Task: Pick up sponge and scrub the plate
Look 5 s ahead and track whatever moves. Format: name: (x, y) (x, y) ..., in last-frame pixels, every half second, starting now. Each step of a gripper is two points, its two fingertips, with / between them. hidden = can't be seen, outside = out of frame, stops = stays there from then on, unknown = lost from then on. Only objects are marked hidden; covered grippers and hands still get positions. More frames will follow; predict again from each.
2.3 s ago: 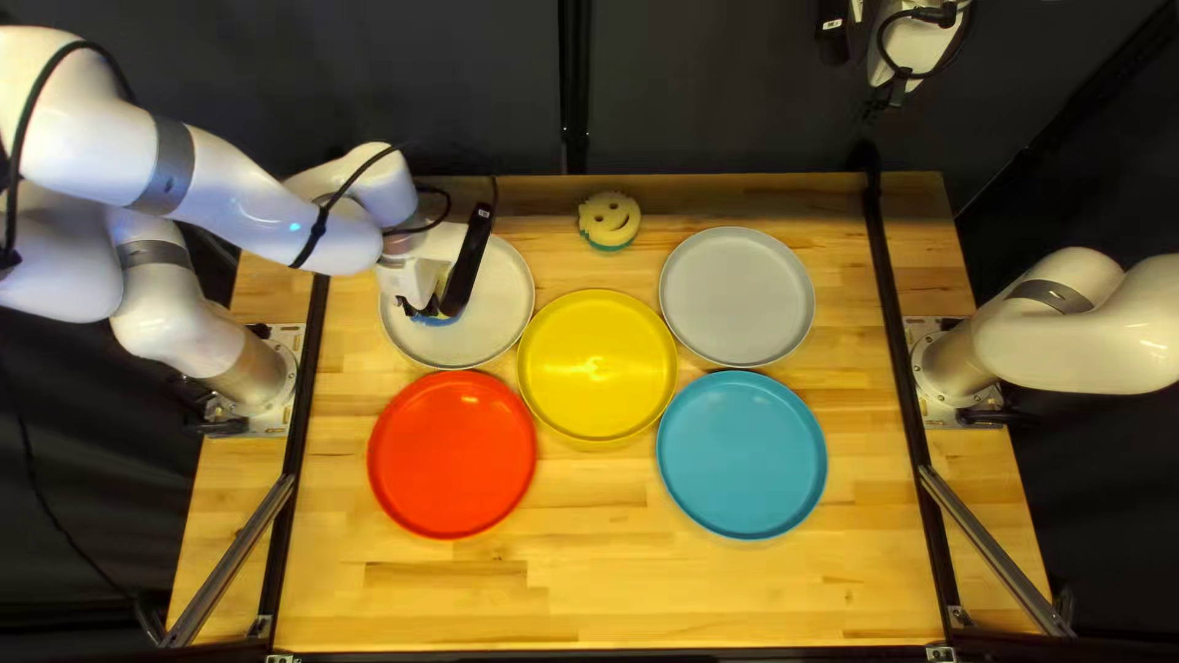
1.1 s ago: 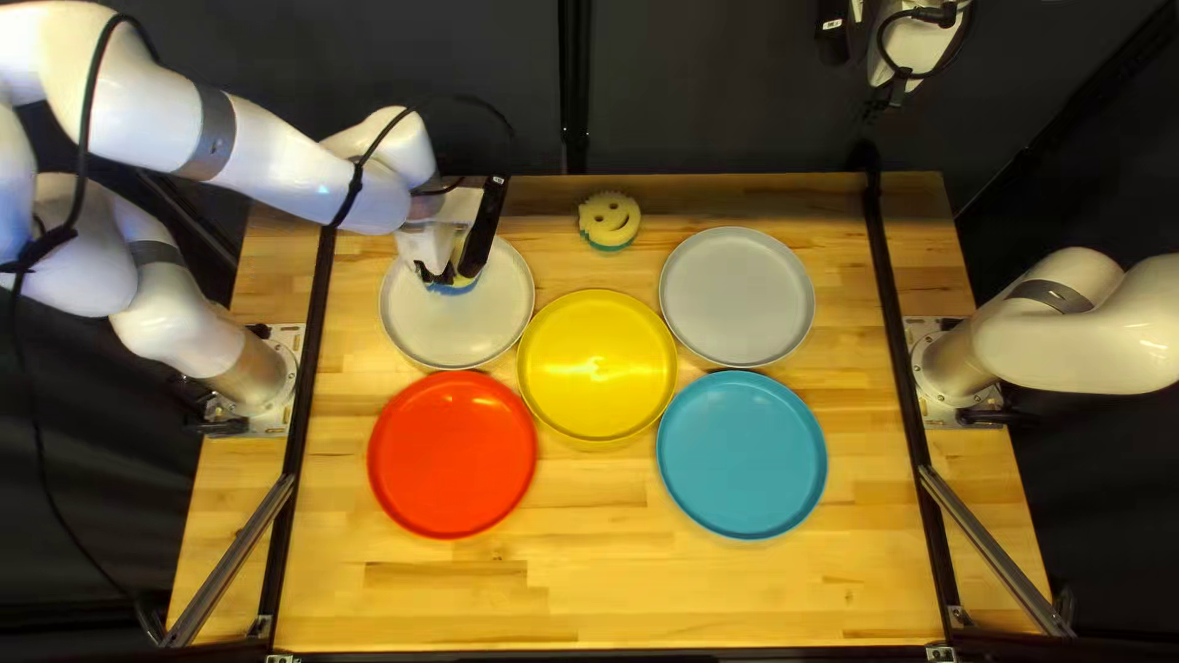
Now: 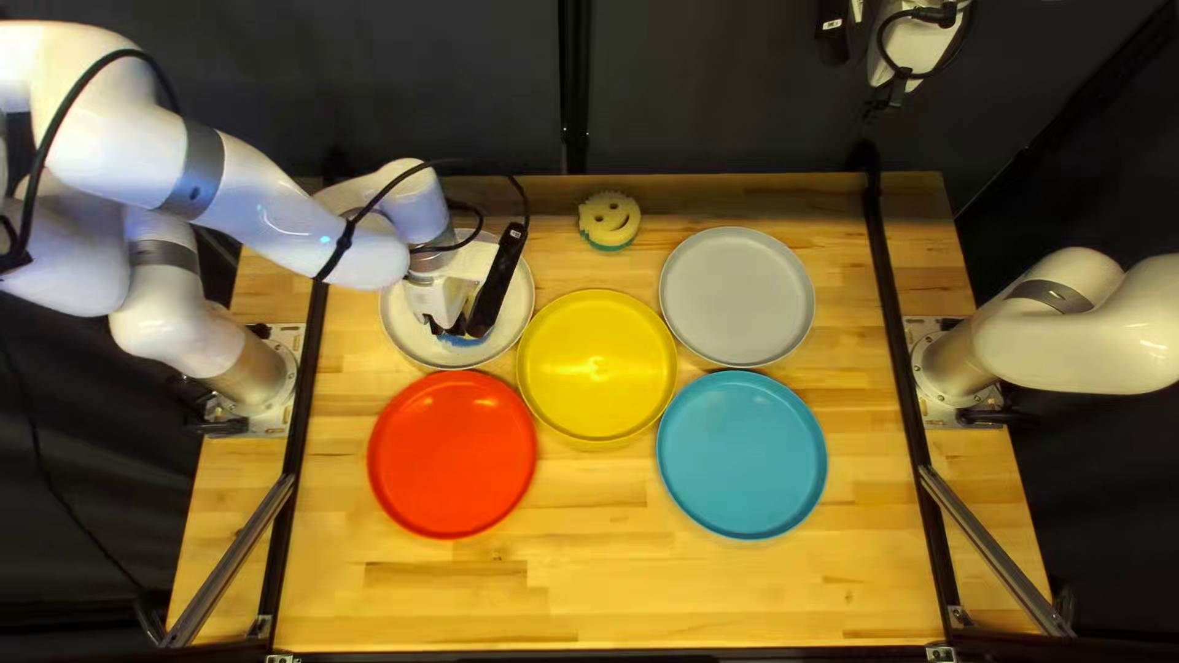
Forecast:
yellow and blue smiley sponge: (464, 313) (476, 285) (470, 292) (458, 308) (460, 297) (465, 285) (457, 296) (446, 296) (450, 295) (478, 315) (511, 342)
robot's left gripper: (455, 328)/(455, 328) (466, 301)/(466, 301) (468, 298)/(468, 298) (446, 331)/(446, 331) (452, 310)/(452, 310) (464, 281)/(464, 281) (452, 306)/(452, 306) (437, 317)/(437, 317) (437, 303)/(437, 303) (469, 320)/(469, 320) (505, 350)/(505, 350)

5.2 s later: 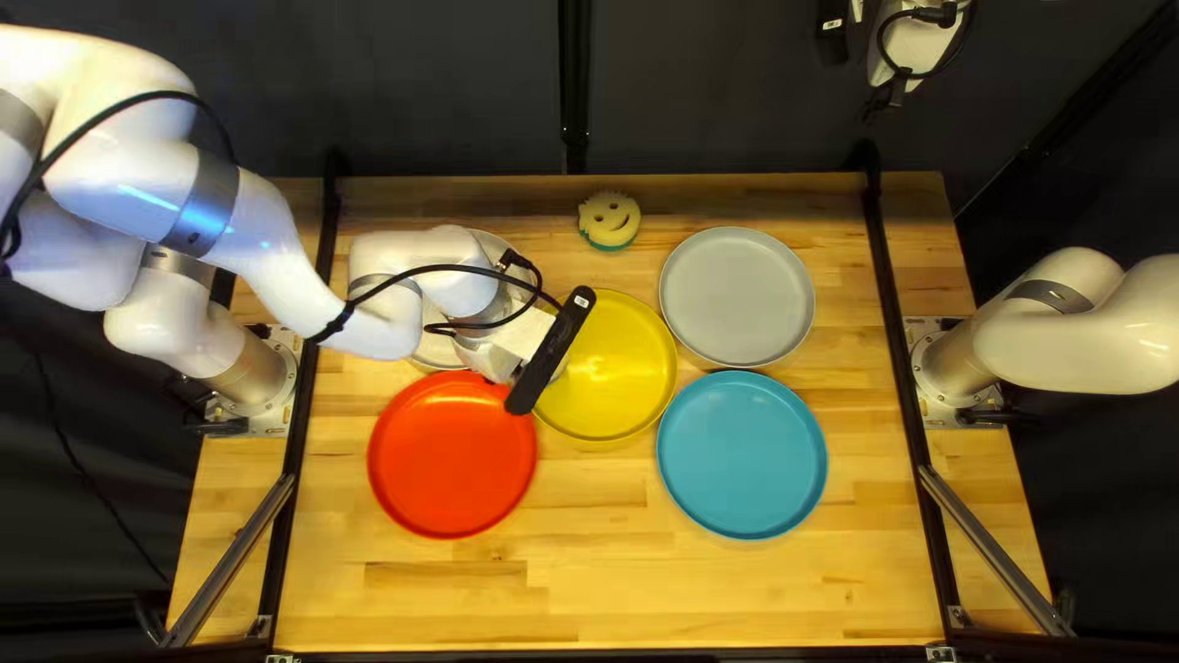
yellow and blue smiley sponge: (527, 355) (555, 354) (564, 348) (573, 360) (576, 371) (579, 383) (573, 370) (582, 379) (592, 395) (584, 376) (580, 358)
robot's left gripper: (519, 367)/(519, 367) (543, 358)/(543, 358) (543, 358)/(543, 358) (562, 372)/(562, 372) (582, 404)/(582, 404) (567, 405)/(567, 405) (553, 378)/(553, 378) (560, 382)/(560, 382) (584, 414)/(584, 414) (567, 390)/(567, 390) (562, 365)/(562, 365)

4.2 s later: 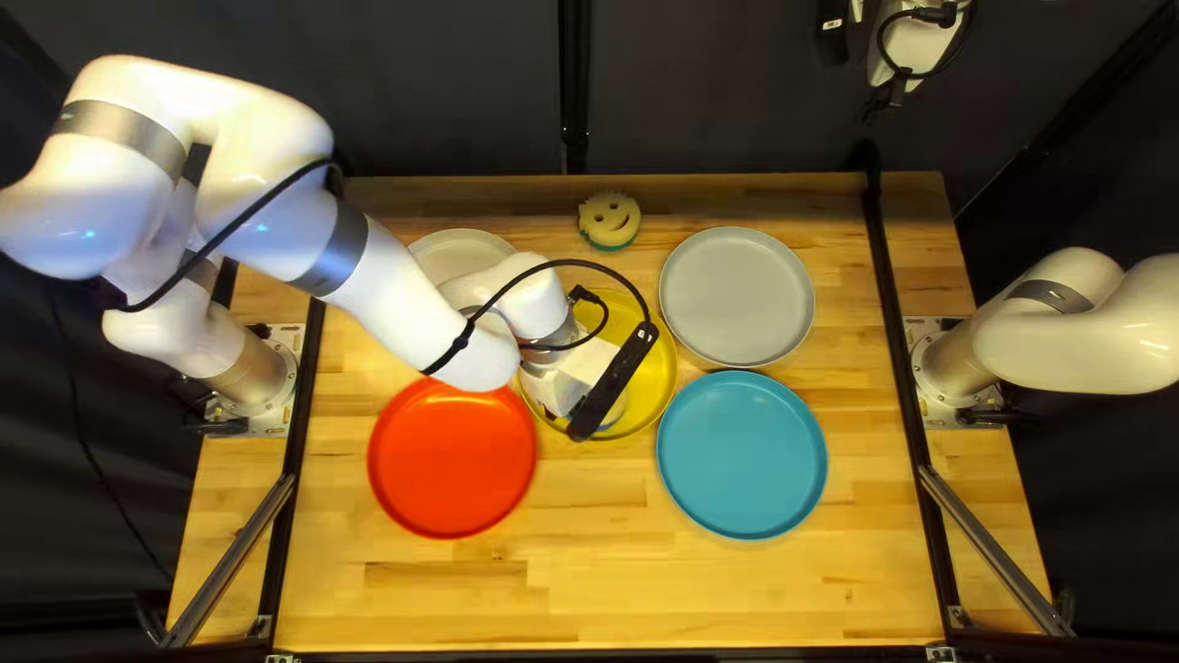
yellow and blue smiley sponge: (593, 396) (578, 362) (585, 361) (602, 391) (607, 383) (612, 360) (619, 349) (618, 361) (617, 373) (630, 354) (618, 384)
robot's left gripper: (578, 409)/(578, 409) (561, 374)/(561, 374) (566, 366)/(566, 366) (592, 409)/(592, 409) (587, 401)/(587, 401) (590, 365)/(590, 365) (602, 368)/(602, 368) (592, 411)/(592, 411) (600, 388)/(600, 388) (616, 359)/(616, 359) (603, 391)/(603, 391)

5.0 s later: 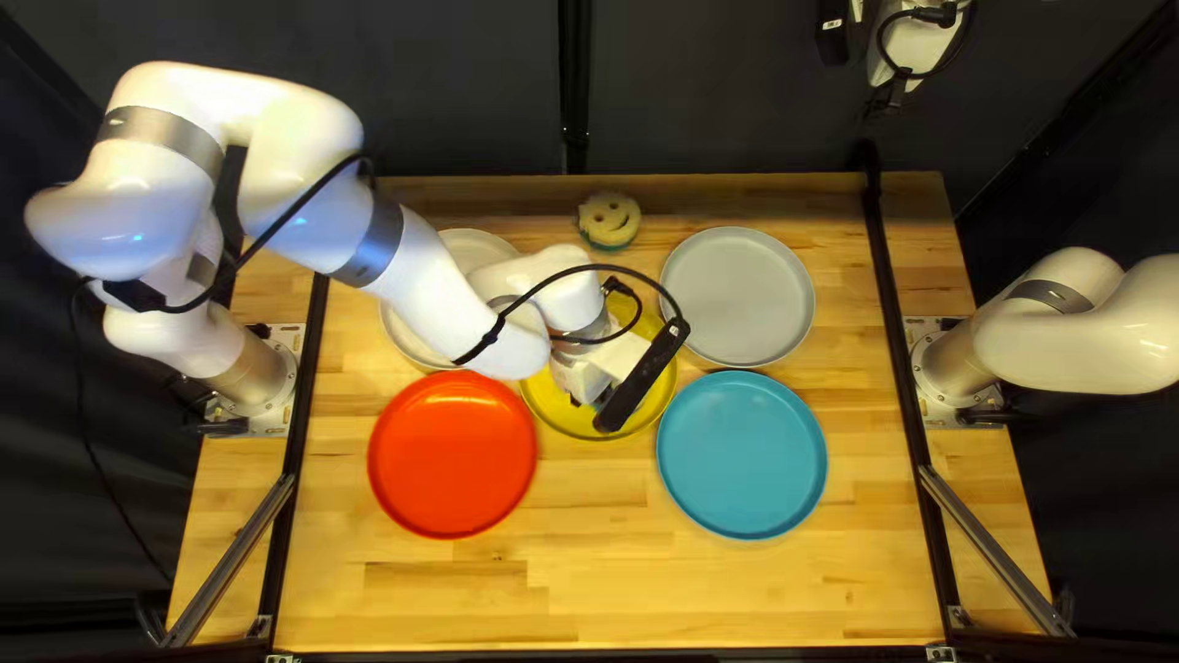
yellow and blue smiley sponge: (617, 387) (617, 376) (617, 365) (616, 358) (608, 373) (603, 427) (608, 492) (601, 517) stops
robot's left gripper: (602, 394)/(602, 394) (586, 415)/(586, 415) (589, 389)/(589, 389) (601, 358)/(601, 358) (590, 385)/(590, 385) (586, 423)/(586, 423) (598, 494)/(598, 494) (595, 508)/(574, 535) (602, 489)/(562, 543) (590, 428)/(553, 483) (531, 322)/(496, 375)

